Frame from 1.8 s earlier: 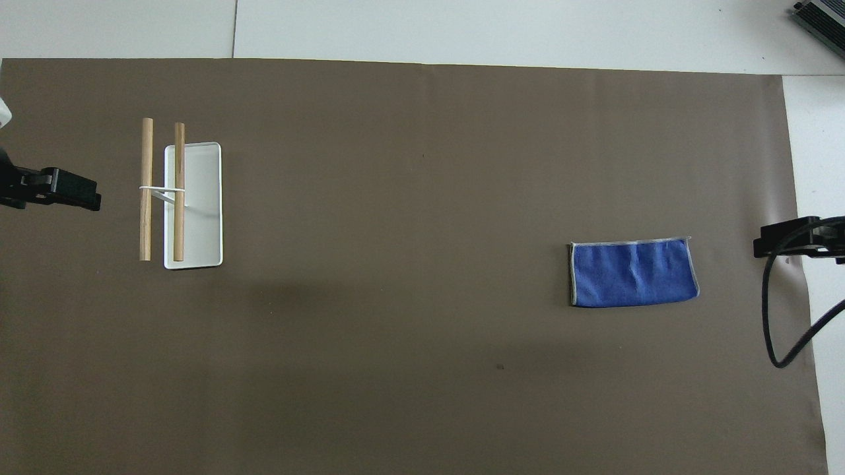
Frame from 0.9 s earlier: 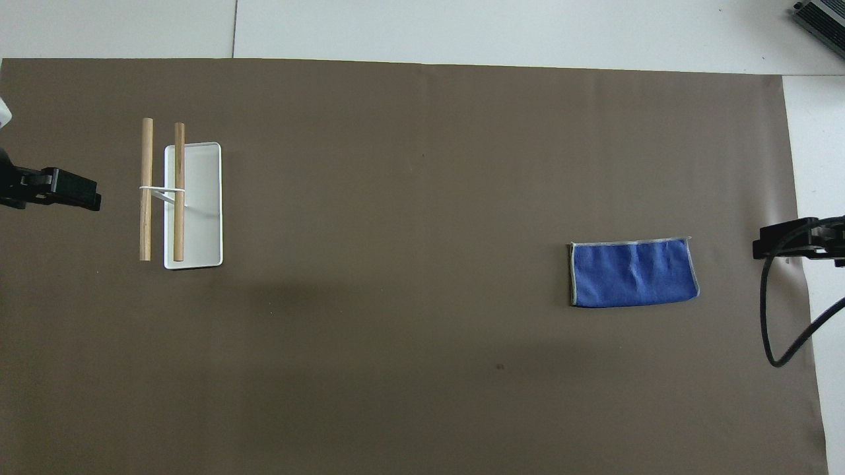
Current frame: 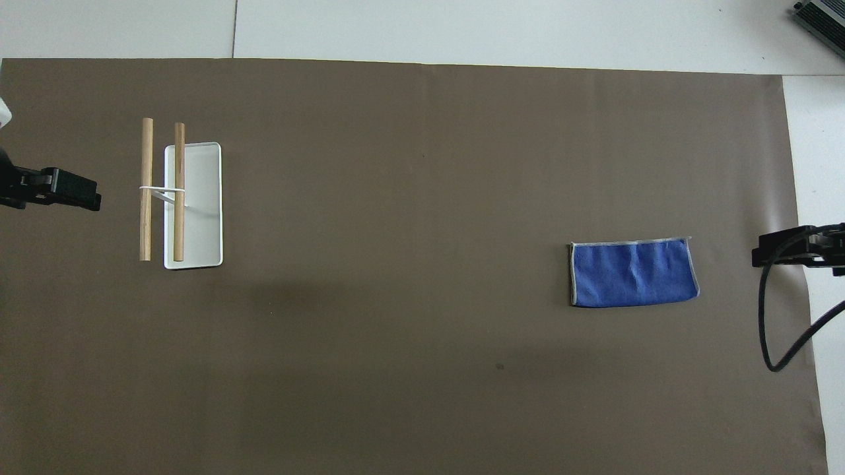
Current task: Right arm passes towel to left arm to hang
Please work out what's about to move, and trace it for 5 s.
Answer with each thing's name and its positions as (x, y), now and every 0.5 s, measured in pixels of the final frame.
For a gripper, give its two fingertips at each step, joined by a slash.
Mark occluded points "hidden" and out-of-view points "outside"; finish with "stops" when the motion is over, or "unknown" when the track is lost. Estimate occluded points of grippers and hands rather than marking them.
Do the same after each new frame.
blue towel: (634, 273) (634, 273) (634, 273) (634, 273) (634, 273) (634, 273) (634, 273) (633, 271) (628, 260) (627, 248) (580, 230)
robot's left gripper: (92, 202)/(22, 201) (92, 202)/(22, 201) (92, 202)/(22, 201) (92, 202)/(22, 201) (92, 202)/(22, 201) (92, 202)/(22, 201) (92, 202)/(22, 201) (92, 202)/(22, 201) (92, 202)/(22, 201) (114, 216)/(44, 212) (197, 184)/(132, 208)
robot's right gripper: (824, 269)/(751, 260) (798, 259)/(730, 251) (732, 240)/(675, 236) (685, 243)/(637, 240) (678, 266)/(633, 263) (672, 270)/(628, 267) (670, 275)/(626, 273) (650, 271)/(640, 271) (649, 258)/(647, 258) (641, 241)/(638, 240) (588, 213)/(587, 211)

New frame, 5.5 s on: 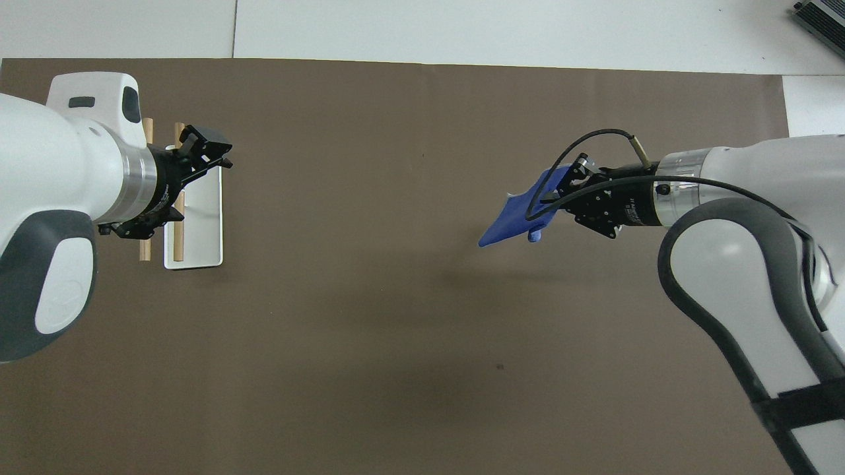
blue towel: (528, 212) (438, 181) (402, 181) (395, 182) (406, 211) (405, 208) (404, 206) (402, 206) (394, 205) (339, 195) (249, 176)
robot's left gripper: (234, 155)/(205, 215) (316, 177)/(309, 243) (372, 189)/(374, 251) (381, 212)/(381, 225) (363, 201)/(363, 203) (343, 174)/(347, 214) (346, 169)/(351, 220) (355, 182)/(360, 211) (355, 193)/(355, 194) (283, 157)/(283, 158) (196, 138)/(196, 139)
robot's right gripper: (503, 191)/(502, 189) (461, 172)/(462, 169) (423, 175)/(423, 172) (426, 188)/(426, 185) (432, 206)/(432, 203) (429, 203)/(430, 201) (428, 201)/(428, 198) (423, 202)/(424, 200) (422, 203)/(422, 200) (440, 209)/(445, 173) (504, 210)/(481, 169)

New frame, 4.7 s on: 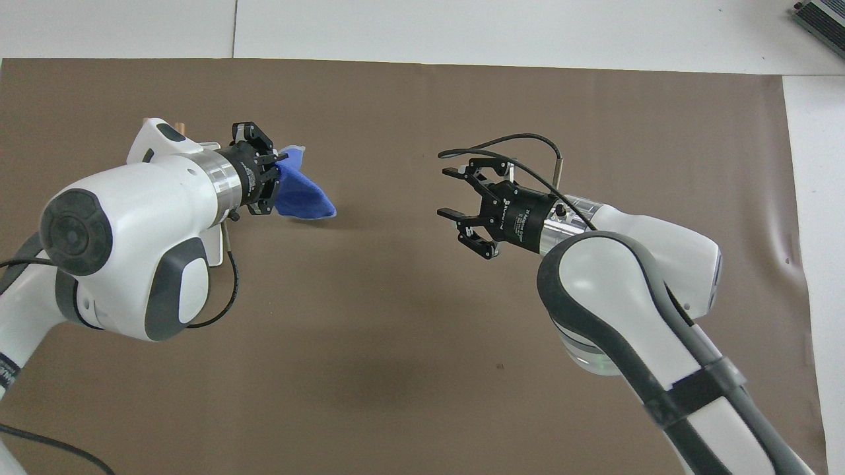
blue towel: (298, 189) (213, 167) (156, 140) (140, 139) (142, 140) (151, 141) (161, 144) (162, 144) (159, 144) (156, 143) (165, 145)
robot's left gripper: (242, 145)/(243, 146) (163, 136)/(163, 137) (88, 127)/(88, 128) (55, 129)/(55, 130) (68, 133)/(68, 135) (84, 116)/(84, 118) (99, 128)/(99, 129) (104, 135)/(104, 136) (92, 111)/(92, 155) (81, 98)/(82, 153) (102, 127)/(75, 175)
robot's right gripper: (461, 216)/(457, 166) (537, 211)/(500, 182) (640, 216)/(586, 197) (720, 237)/(657, 218) (792, 260)/(721, 241) (825, 250)/(754, 231) (824, 245)/(753, 230) (828, 245)/(757, 232) (823, 246)/(751, 234) (830, 246)/(757, 235) (830, 246)/(757, 235)

